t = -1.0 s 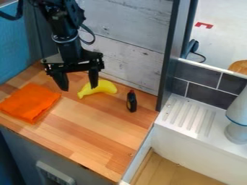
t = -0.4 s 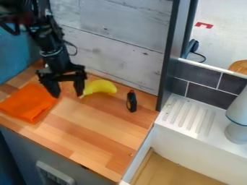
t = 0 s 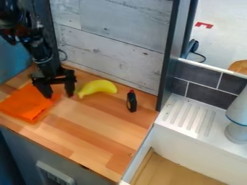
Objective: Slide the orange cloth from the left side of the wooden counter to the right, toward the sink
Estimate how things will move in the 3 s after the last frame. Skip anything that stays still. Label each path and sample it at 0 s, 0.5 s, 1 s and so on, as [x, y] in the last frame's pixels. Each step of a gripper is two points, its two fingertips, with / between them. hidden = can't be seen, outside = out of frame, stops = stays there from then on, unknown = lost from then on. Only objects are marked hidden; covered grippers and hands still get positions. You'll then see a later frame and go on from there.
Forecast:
orange cloth: [30, 103] [30, 103] [30, 103] [33, 106] [40, 109] [78, 125] [102, 133]
black robot gripper: [49, 98]/[71, 97] [32, 96]/[53, 94] [13, 97]/[36, 94] [14, 102]/[37, 100] [22, 107]/[45, 107] [60, 119]/[83, 121] [84, 126]/[106, 130]

